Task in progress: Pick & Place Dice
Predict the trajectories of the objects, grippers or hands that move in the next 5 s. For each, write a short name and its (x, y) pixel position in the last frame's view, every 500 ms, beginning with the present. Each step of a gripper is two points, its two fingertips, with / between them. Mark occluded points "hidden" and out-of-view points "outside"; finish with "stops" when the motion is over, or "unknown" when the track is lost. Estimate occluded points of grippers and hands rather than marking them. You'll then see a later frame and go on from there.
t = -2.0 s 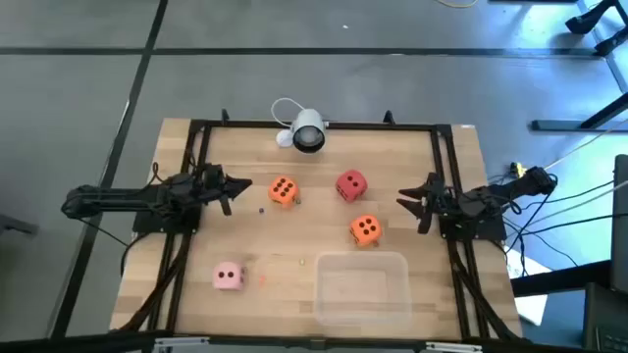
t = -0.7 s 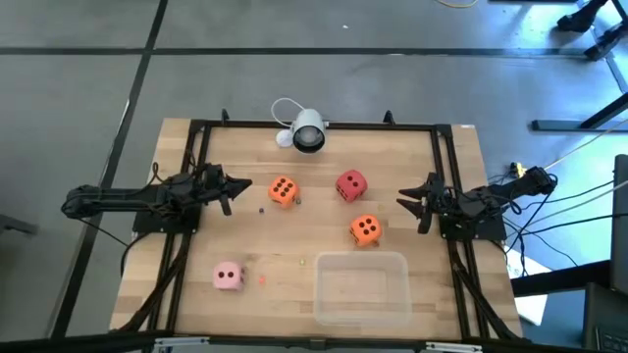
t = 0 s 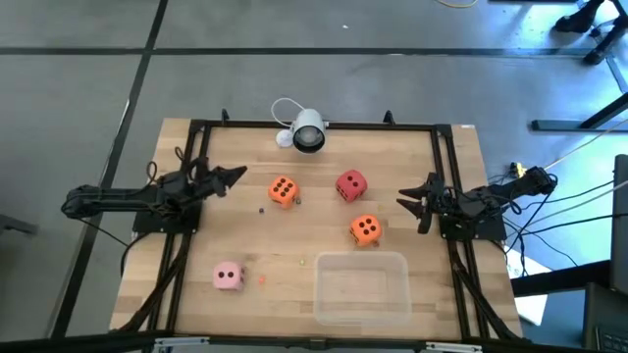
robot's left gripper: (249, 169)/(249, 169) (240, 156)/(240, 156) (242, 157)/(242, 157) (250, 163)/(251, 166) (255, 164)/(256, 169) stops
robot's right gripper: (397, 199)/(399, 191) (402, 186)/(403, 180) (420, 164)/(423, 156) (405, 164)/(412, 154) (410, 198)/(413, 189) (397, 208)/(397, 198) (386, 212)/(386, 198) (383, 214)/(382, 201) (381, 213)/(381, 201) (380, 214)/(380, 204) (381, 209)/(381, 207)

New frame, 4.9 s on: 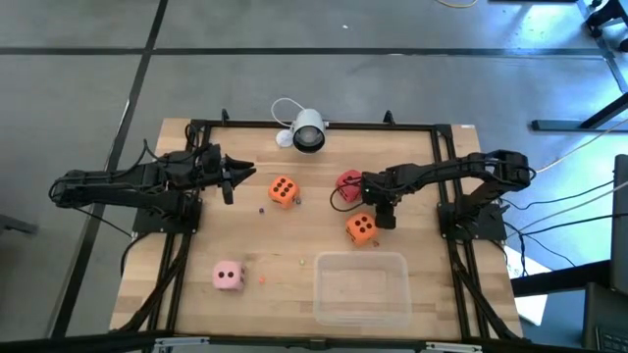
robot's left gripper: (255, 164)/(257, 169) (255, 164)/(257, 169) (255, 164)/(257, 169) (258, 168)/(259, 172) (259, 178)/(259, 182) (259, 177)/(259, 181) (259, 172)/(259, 175) (261, 170)/(261, 173) (261, 172)/(261, 175) stops
robot's right gripper: (380, 210)/(381, 206) (388, 210)/(388, 207) (388, 205)/(389, 203) (367, 199)/(367, 197) (361, 198)/(362, 197) (379, 236)/(378, 233) (382, 286)/(381, 282) (373, 286)/(374, 283) (371, 283)/(372, 279) (369, 285)/(373, 276) (369, 289)/(378, 271)

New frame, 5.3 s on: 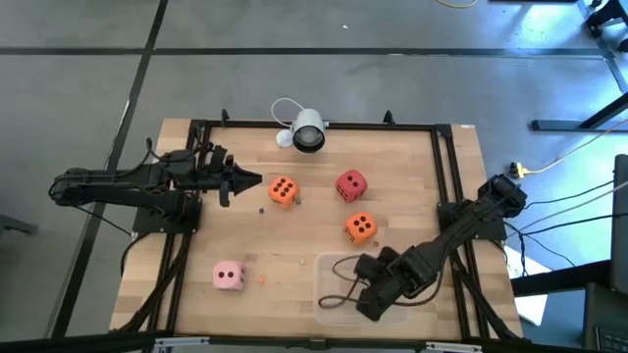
robot's right gripper: (362, 292)/(372, 275) (355, 295)/(366, 281) (350, 295)/(363, 282) (349, 294)/(358, 278) (370, 287)/(378, 274) (360, 289)/(365, 279) (362, 277)/(369, 265) (373, 295)/(377, 283) (371, 300)/(377, 289) (371, 302)/(377, 291) (366, 306)/(371, 295)

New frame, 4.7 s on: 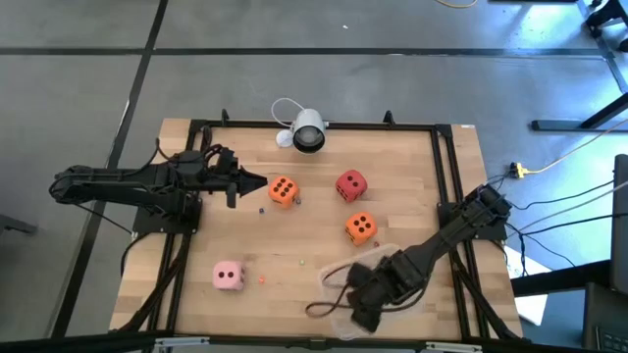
robot's left gripper: (268, 179)/(268, 181) (270, 183)/(270, 185) (270, 183)/(270, 185) (271, 183)/(270, 185) (271, 183)/(271, 185) (271, 183)/(271, 185) (271, 183)/(271, 185) (271, 184)/(271, 186) (287, 196)/(286, 199) (319, 241)/(317, 245) (331, 277)/(328, 281)
robot's right gripper: (364, 307)/(370, 296) (370, 302)/(375, 290) (374, 292)/(381, 283) (371, 298)/(375, 291) (368, 299)/(375, 287) (370, 299)/(381, 281) (370, 300)/(383, 284) (367, 300)/(378, 283) (359, 301)/(370, 283) (363, 314)/(373, 296) (357, 315)/(369, 300)

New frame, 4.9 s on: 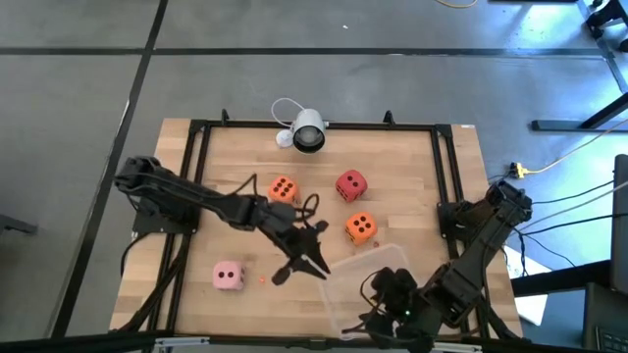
robot's left gripper: (329, 275)/(326, 279) (343, 281)/(340, 286) (344, 287)/(341, 292) (350, 286)/(347, 290) (352, 283)/(349, 288) (352, 281)/(349, 286) (342, 266)/(339, 271) (280, 206)/(280, 210) (252, 195)/(253, 199) stops
robot's right gripper: (359, 316)/(370, 300) (347, 299)/(362, 290) (340, 287)/(355, 279) (335, 287)/(351, 281) (336, 288)/(352, 282) (338, 293)/(353, 287) (351, 285)/(367, 276) (363, 241)/(379, 229) (358, 225)/(375, 211) (347, 233)/(364, 220) (349, 233)/(366, 220)

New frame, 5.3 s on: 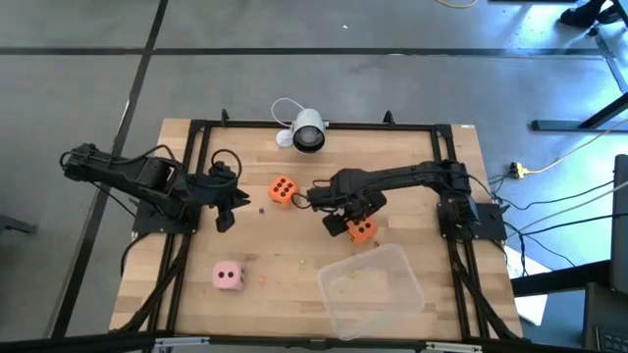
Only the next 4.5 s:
large orange die: (360, 228) (361, 228) (362, 229) (362, 229) (364, 227) (373, 217) stops
robot's right gripper: (349, 228)/(367, 217) (350, 234)/(366, 224) (354, 230)/(361, 224) (356, 227)/(356, 227) (358, 223)/(358, 223) (367, 213)/(367, 213) (367, 208)/(367, 208) (367, 206)/(368, 205) (378, 194)/(389, 188) (393, 208)/(405, 204)

